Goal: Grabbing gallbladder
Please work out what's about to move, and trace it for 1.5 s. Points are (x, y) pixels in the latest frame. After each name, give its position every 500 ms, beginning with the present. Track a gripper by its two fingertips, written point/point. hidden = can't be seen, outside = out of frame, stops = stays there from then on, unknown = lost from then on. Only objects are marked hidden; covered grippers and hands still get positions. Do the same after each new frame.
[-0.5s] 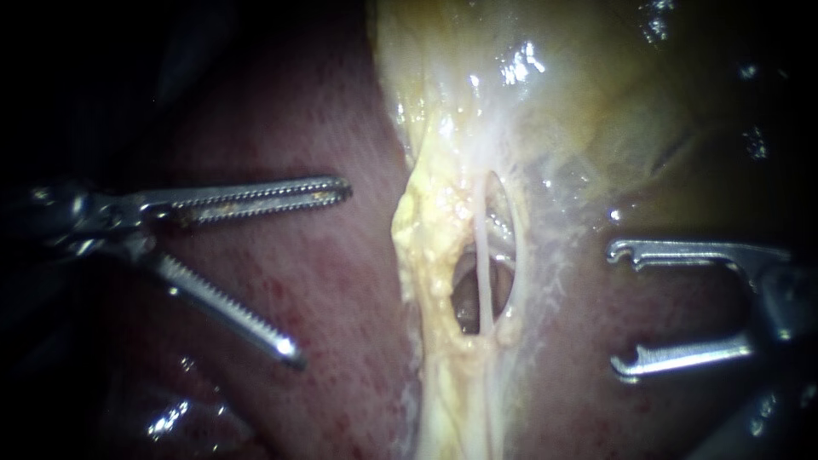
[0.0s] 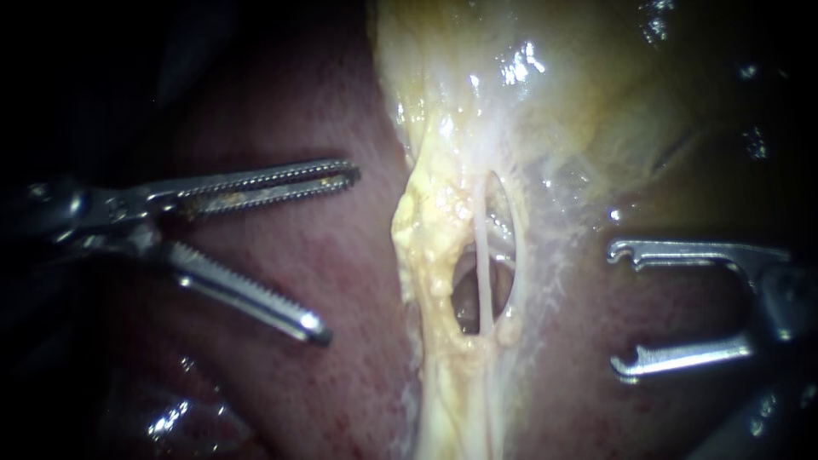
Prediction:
left gripper: (358, 172)/(327, 339) (389, 161)/(399, 264) (406, 178)/(423, 234) (424, 198)/(432, 215)

